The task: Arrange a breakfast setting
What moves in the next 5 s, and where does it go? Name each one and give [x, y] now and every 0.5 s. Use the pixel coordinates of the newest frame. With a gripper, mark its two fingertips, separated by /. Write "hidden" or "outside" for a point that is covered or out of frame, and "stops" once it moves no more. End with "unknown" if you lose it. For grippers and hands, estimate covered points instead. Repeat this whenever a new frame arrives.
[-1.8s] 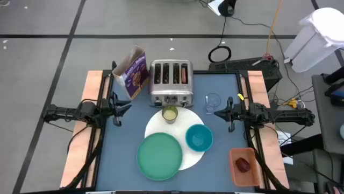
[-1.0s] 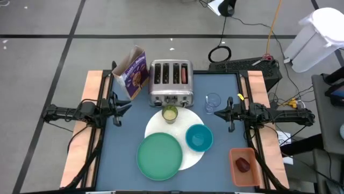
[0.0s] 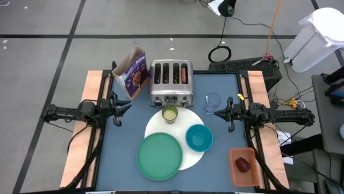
robot's left gripper: [131, 102]/[132, 105] [131, 101]/[131, 104] [130, 97]/[131, 103] [131, 99]/[131, 106] [126, 95]/[125, 103] [124, 90]/[126, 98] [123, 89]/[126, 97] [118, 84]/[126, 97] [113, 80]/[124, 89] [114, 83]/[125, 90] [116, 85]/[127, 91]

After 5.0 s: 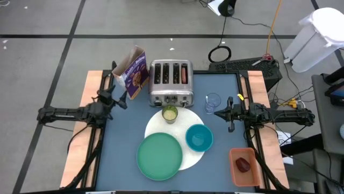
purple cereal box: [132, 73] [132, 73] [132, 72] [131, 72] [130, 71] [129, 70] [126, 69] [126, 63] [123, 46] [129, 44] [139, 53]
robot's left gripper: [116, 85]/[127, 91] [119, 87]/[130, 92] [116, 84]/[128, 88] [119, 83]/[130, 86] [119, 83]/[131, 85] [123, 84]/[131, 86] [126, 84]/[129, 85] [127, 78]/[130, 79] [125, 62]/[129, 63] [129, 60]/[132, 61] [140, 69]/[143, 72]

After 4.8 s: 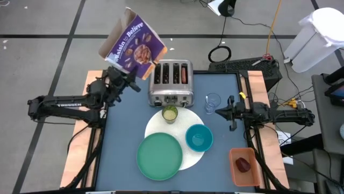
purple cereal box: [133, 45] [147, 64] [161, 82] [169, 95] [171, 97] [171, 97] [171, 97] [171, 97] [172, 96] [175, 94] [182, 90]
robot's left gripper: [135, 64]/[138, 66] [148, 81]/[149, 85] [155, 96]/[156, 100] [163, 104]/[163, 108] [164, 106]/[164, 110] [164, 106]/[164, 110] [164, 106]/[164, 110] [164, 105]/[164, 110] [163, 100]/[164, 109] stops
robot's right gripper: [214, 112]/[214, 112] [221, 108]/[220, 105] [220, 114]/[215, 105] [205, 113]/[204, 102] [198, 112]/[197, 101] [191, 113]/[190, 103] [189, 114]/[189, 108] [190, 113]/[189, 108] [190, 112]/[189, 108] [191, 109]/[191, 104] [195, 105]/[195, 100]

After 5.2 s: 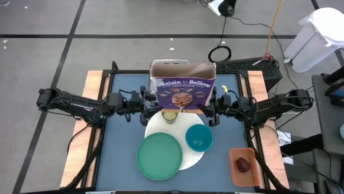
purple cereal box: [183, 87] [182, 87] [181, 87] [187, 85] [191, 83] [192, 84] [193, 87] [192, 90] [192, 90] [195, 91] [200, 92]
robot's left gripper: [162, 98]/[163, 108] [160, 97]/[161, 107] [155, 94]/[156, 105] [152, 99]/[152, 109] [161, 101]/[162, 111] [173, 99]/[174, 109] [172, 98]/[172, 109] [171, 99]/[171, 111] [172, 96]/[173, 108] stops

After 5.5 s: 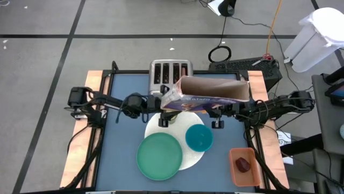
purple cereal box: [204, 94] [207, 93] [207, 92] [207, 93] [207, 93] [207, 91] [204, 88] [188, 89] [179, 100] [174, 114] [169, 125]
robot's left gripper: [182, 100]/[182, 112] [185, 97]/[184, 110] [185, 97]/[184, 109] [185, 96]/[184, 109] [185, 98]/[185, 107] [185, 98]/[185, 106] [183, 97]/[183, 105] [166, 98]/[166, 105] [154, 110]/[153, 117] [149, 119]/[147, 126] [148, 121]/[146, 127]
robot's right gripper: [204, 102]/[204, 98] [204, 103]/[204, 98] [203, 103]/[203, 99] [201, 104]/[201, 99] [201, 104]/[201, 100] [200, 107]/[200, 98] [202, 110]/[201, 98] [208, 111]/[207, 100] [209, 108]/[209, 97] stops

